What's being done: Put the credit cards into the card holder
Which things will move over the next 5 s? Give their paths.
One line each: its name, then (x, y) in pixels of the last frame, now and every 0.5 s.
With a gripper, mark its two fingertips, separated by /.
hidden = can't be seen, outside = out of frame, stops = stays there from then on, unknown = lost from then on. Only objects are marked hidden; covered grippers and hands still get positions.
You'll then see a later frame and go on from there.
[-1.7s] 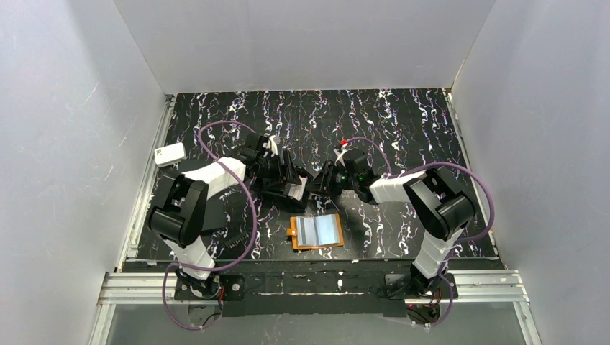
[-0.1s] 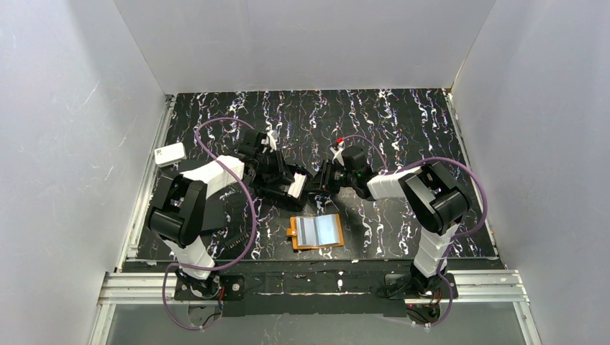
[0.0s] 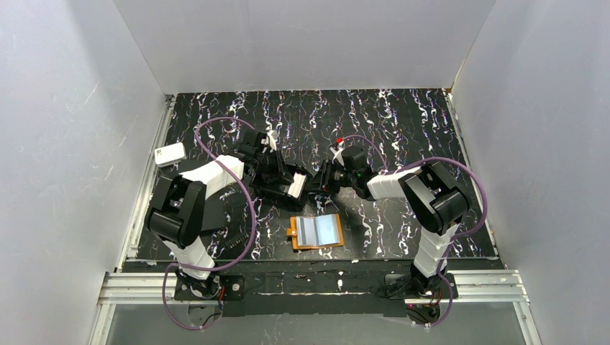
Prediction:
robot's left gripper: (292, 181)/(294, 180) (289, 183)/(292, 182) (286, 183)/(293, 182) (286, 181)/(290, 180) (284, 182)/(290, 180) (283, 183)/(288, 182) (280, 184)/(290, 182) (276, 184)/(299, 177) (271, 178)/(295, 173) (272, 185)/(296, 178) (283, 183)/(297, 178)

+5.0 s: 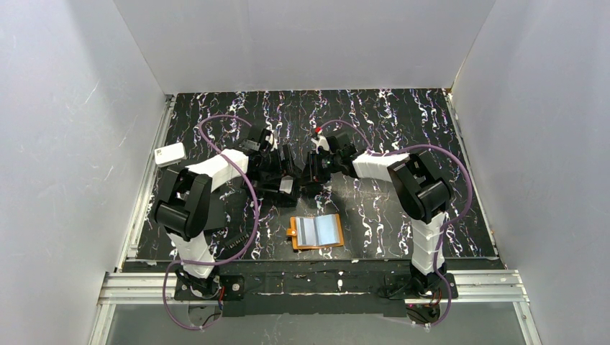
robot's left gripper: (282, 183)/(300, 177) (283, 182)/(294, 178) (285, 180)/(292, 177) (284, 181)/(288, 179) (280, 181)/(283, 180) (276, 176)/(278, 176) (270, 169)/(277, 168) (277, 179)/(297, 174) (279, 184)/(300, 179) (285, 181)/(294, 178) (286, 179)/(290, 178)

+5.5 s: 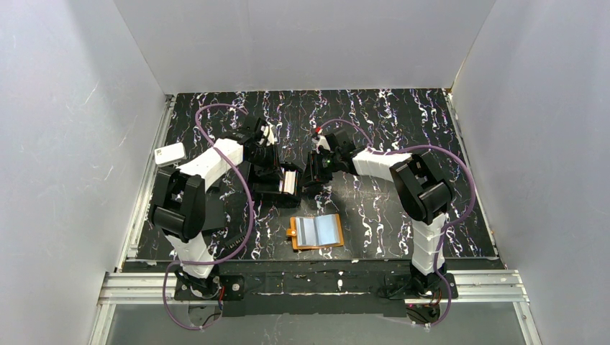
white card with black stripe: (288, 181) (288, 181) (287, 181) (287, 181) (287, 181) (287, 181) (286, 181) (286, 174) (285, 163) (288, 148) (291, 146)
robot's left gripper: (282, 179)/(284, 178) (284, 174)/(286, 173) (282, 181)/(284, 180) (282, 181)/(284, 181) (283, 180)/(284, 180) (284, 180)/(287, 180) (283, 180)/(284, 179) (283, 172)/(284, 172) (285, 148)/(286, 147) (287, 141)/(288, 141) (290, 144)/(290, 143)
robot's right gripper: (299, 185)/(303, 185) (299, 184)/(303, 185) (298, 184)/(302, 185) (298, 184)/(302, 185) (298, 184)/(302, 185) (298, 184)/(302, 185) (298, 184)/(302, 185) (298, 184)/(305, 185) (304, 169)/(317, 169) (304, 141)/(304, 142) (301, 142)/(301, 143)

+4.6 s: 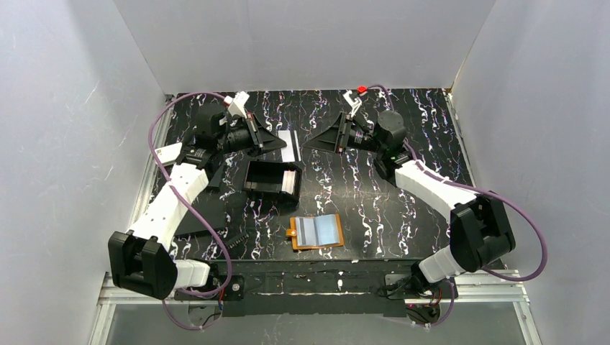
white card with black stripe: (289, 146) (292, 146) (308, 168) (328, 197) (328, 221) (324, 228) (324, 230) (319, 229) (313, 229) stops
robot's left gripper: (286, 143)/(286, 143) (288, 141)/(289, 141) (293, 150)/(296, 148) (306, 194)/(308, 193) (304, 228)/(305, 228) (297, 233)/(298, 233) stops
robot's right gripper: (305, 143)/(307, 143) (303, 140)/(303, 142) (303, 148)/(303, 148) (336, 195)/(336, 195) (330, 220)/(330, 220) (325, 221)/(325, 221) (325, 226)/(325, 226) (320, 224)/(320, 224) stops

